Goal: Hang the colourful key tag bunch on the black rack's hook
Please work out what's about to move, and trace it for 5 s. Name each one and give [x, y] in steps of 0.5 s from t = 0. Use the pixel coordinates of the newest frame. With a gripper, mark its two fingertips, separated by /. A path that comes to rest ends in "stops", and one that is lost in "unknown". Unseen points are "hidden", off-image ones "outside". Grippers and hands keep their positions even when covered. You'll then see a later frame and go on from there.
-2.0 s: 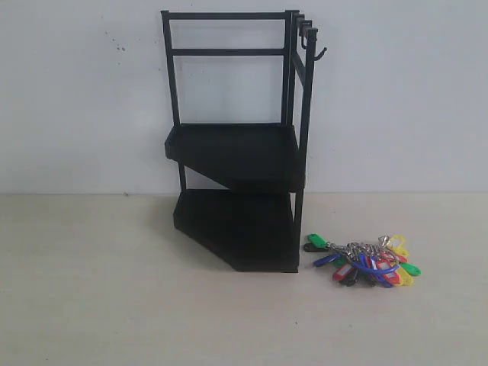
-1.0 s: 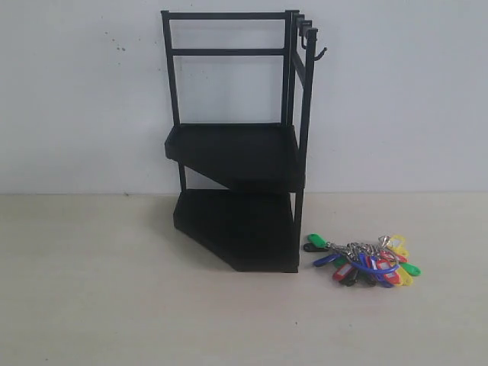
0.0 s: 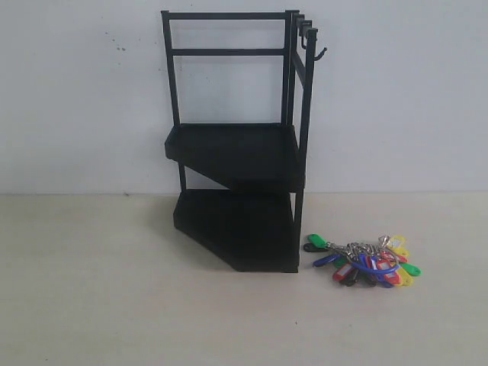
robot's right gripper: outside outside outside outside [476, 246]/[477, 245] [406, 262]/[406, 262] [377, 286]/[375, 259] [385, 275]/[383, 248] [379, 288]/[378, 261] [379, 288]/[377, 262] [378, 272]/[379, 268]

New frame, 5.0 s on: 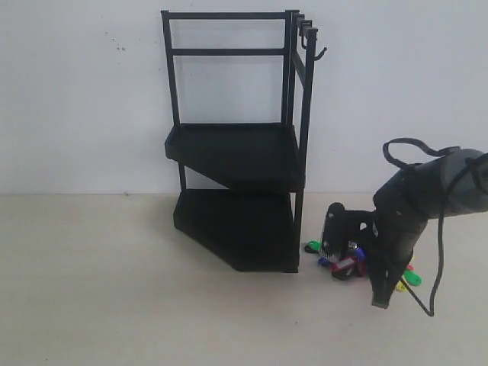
colourful key tag bunch: [364, 262] [355, 241] [359, 192] [361, 155] [359, 167] [362, 171] [375, 146] [344, 105] [323, 102] [314, 107] [314, 108]
robot's right gripper: [378, 272]/[379, 268] [366, 210]/[368, 209] [370, 171]/[373, 171] [390, 166]/[393, 166] [421, 154]/[425, 154] [383, 142]/[387, 141] [394, 106]/[398, 105] [373, 67]/[376, 67] [335, 66]/[338, 66] [330, 72]/[334, 72] [332, 66]/[336, 66]

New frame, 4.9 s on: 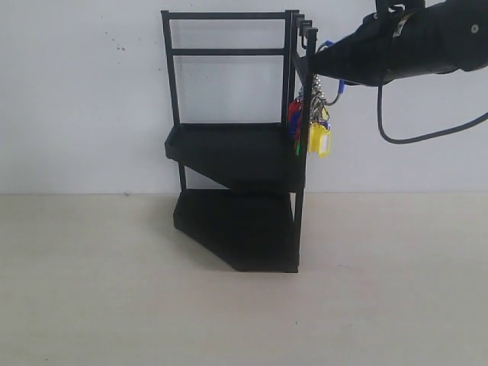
colourful key tag bunch: [314, 107] [313, 112] [311, 117] [310, 122] stops
robot's right gripper: [332, 67]/[335, 67] [327, 75]/[330, 74] [320, 75]/[335, 72] [343, 73]/[344, 73] [420, 169]/[421, 168] [450, 341]/[450, 341] [454, 328]/[454, 327] outside outside outside outside

